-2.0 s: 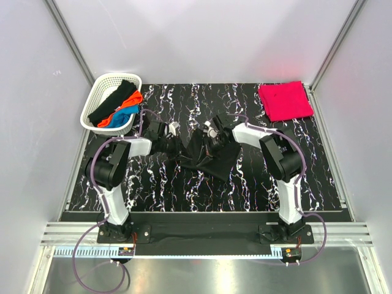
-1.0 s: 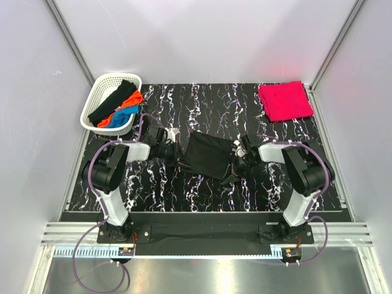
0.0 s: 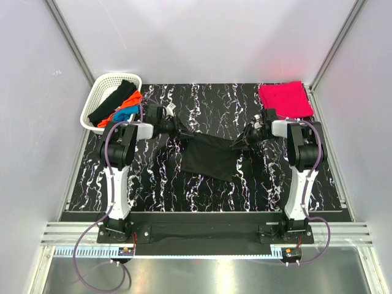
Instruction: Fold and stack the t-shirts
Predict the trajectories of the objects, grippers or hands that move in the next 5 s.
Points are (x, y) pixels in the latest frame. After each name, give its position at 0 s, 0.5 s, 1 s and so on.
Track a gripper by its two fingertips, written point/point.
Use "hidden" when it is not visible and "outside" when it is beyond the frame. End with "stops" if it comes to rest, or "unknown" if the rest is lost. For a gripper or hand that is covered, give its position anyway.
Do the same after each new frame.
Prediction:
left gripper: (191, 137)/(194, 135) (184, 135)/(187, 132) (188, 167)/(191, 164) (205, 185)/(211, 179) (209, 184)/(210, 178) (217, 181)/(215, 175) (223, 175)/(220, 170) (223, 176)/(221, 172) (216, 172)/(215, 169) (217, 167)/(218, 164) (216, 165)/(217, 162)
right gripper: (230, 145)/(233, 148) (235, 137)/(240, 142) (245, 143)/(259, 148) (251, 149)/(267, 155) (251, 154)/(268, 161) (251, 157)/(267, 164) (251, 156)/(266, 162) (249, 155)/(265, 161) (240, 153)/(252, 162) (234, 153)/(245, 163) (231, 153)/(240, 164)

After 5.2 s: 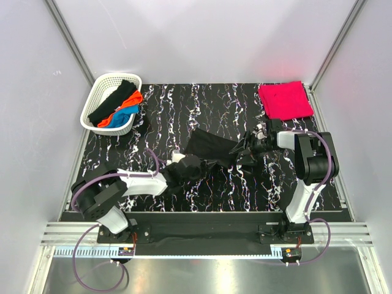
folded black t-shirt: (211, 148) (211, 148) (209, 151) (219, 156) (243, 150) (266, 124) (275, 104) (276, 100) (276, 103) (280, 103) (280, 102)
left gripper: (216, 165)/(217, 162) (216, 164)/(217, 161) (214, 165)/(215, 162) (206, 176)/(209, 173) (196, 183)/(200, 179) (188, 180)/(190, 177) stops
right gripper: (229, 153)/(239, 164) (226, 151)/(236, 162) (225, 150)/(233, 157) (236, 149)/(241, 153) (254, 134)/(257, 137) (268, 105)/(272, 107) (274, 86)/(278, 88) (274, 82)/(278, 84) (276, 85)/(280, 86) (280, 86)/(284, 88) (279, 85)/(284, 87)

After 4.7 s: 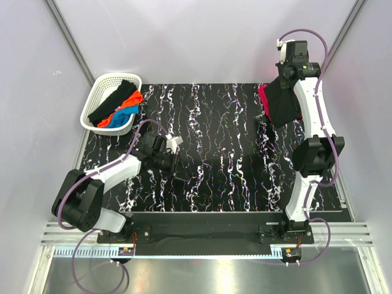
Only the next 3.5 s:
folded black t-shirt: (282, 102) (279, 101) (276, 100) (281, 97) (284, 99) (289, 100) stops
left gripper: (187, 181)/(189, 179) (188, 181)/(190, 178) (187, 181)/(189, 178) (186, 182)/(187, 179) (187, 181)/(189, 179) (186, 182)/(188, 180) (184, 174)/(187, 171) (174, 190)/(178, 186)
right gripper: (281, 86)/(285, 88) (278, 84)/(282, 86) (275, 83)/(279, 85) (284, 79)/(288, 80) (286, 81)/(290, 83) (290, 84)/(297, 86) (288, 80)/(297, 81) (222, 105)/(236, 108)

